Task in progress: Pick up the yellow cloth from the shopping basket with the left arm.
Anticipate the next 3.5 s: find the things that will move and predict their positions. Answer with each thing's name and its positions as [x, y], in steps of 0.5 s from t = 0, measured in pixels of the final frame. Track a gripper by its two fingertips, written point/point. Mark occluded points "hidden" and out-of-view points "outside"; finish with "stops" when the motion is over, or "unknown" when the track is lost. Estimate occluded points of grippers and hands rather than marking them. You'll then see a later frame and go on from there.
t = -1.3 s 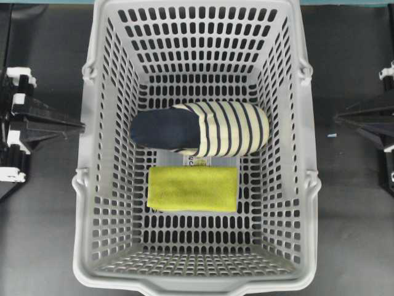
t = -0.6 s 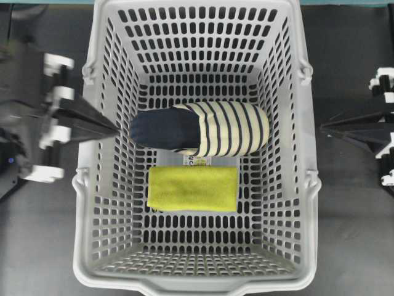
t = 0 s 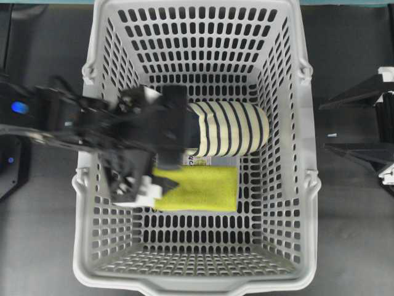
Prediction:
yellow cloth: [193, 189] [193, 189] [193, 187] [195, 174] [198, 161] [202, 144] stops
robot's left gripper: [192, 137]/[186, 188] [211, 170]/[206, 214] [197, 177]/[193, 210] [207, 184]/[206, 196] [212, 149]/[211, 166] [214, 137]/[214, 153] stops
robot's right gripper: [330, 166]/[326, 116] [335, 164]/[330, 114] [334, 161]/[331, 112] [336, 158]/[333, 109] stops

